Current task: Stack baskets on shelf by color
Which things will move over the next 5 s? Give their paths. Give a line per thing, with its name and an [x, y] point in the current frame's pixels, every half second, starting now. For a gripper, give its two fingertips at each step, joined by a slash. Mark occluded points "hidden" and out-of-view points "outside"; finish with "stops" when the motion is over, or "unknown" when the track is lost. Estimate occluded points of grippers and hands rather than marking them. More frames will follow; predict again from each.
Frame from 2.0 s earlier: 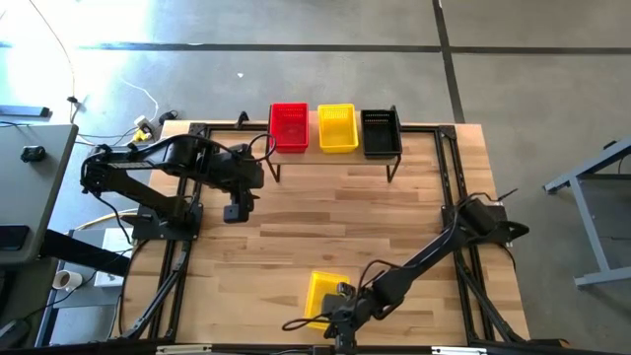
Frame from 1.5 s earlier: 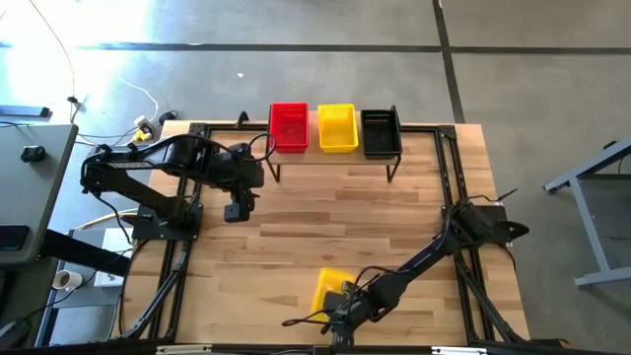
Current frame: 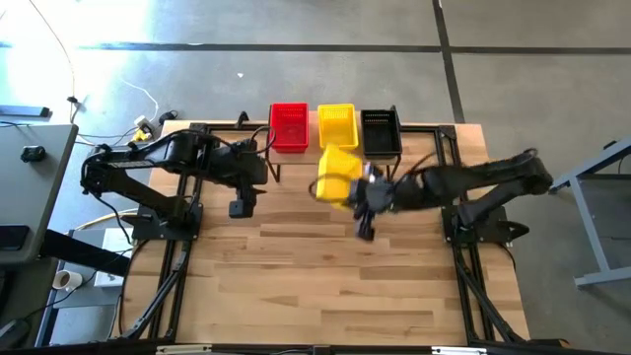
yellow plastic basket: [339, 177] [341, 137] [343, 98] [341, 94] [338, 112] [337, 121] [337, 124] stops
robot's left gripper: [266, 180]/[265, 192] [276, 152]/[277, 164] [271, 137]/[273, 149] [268, 131]/[271, 142] [265, 127]/[269, 138] [266, 128]/[269, 138] [266, 128]/[269, 139] [266, 131]/[269, 141] [275, 152]/[277, 162] [264, 176]/[265, 186] [258, 191]/[257, 201]
robot's right gripper: [341, 207]/[341, 207] [350, 144]/[350, 144] [352, 111]/[352, 111] [344, 119]/[344, 119] [342, 140]/[342, 140] [344, 143]/[344, 143] [343, 143]/[343, 141] [341, 138]/[343, 129] [338, 135]/[340, 126] [331, 149]/[334, 141] [333, 158]/[335, 149]

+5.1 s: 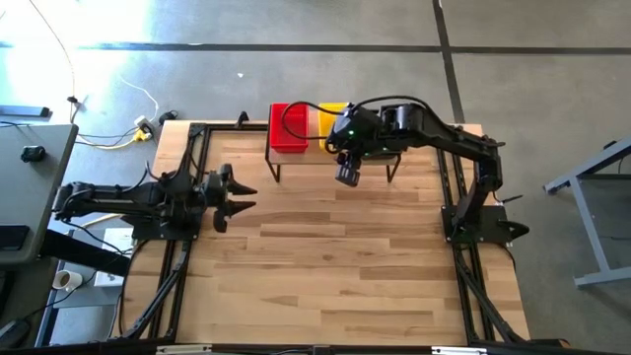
robot's right gripper: [335, 158]/[338, 149] [371, 139]/[374, 129] [424, 127]/[428, 117] [423, 151]/[426, 142] [404, 179]/[406, 171] [397, 195]/[397, 188] [398, 197]/[399, 191] [399, 192]/[400, 187] stops

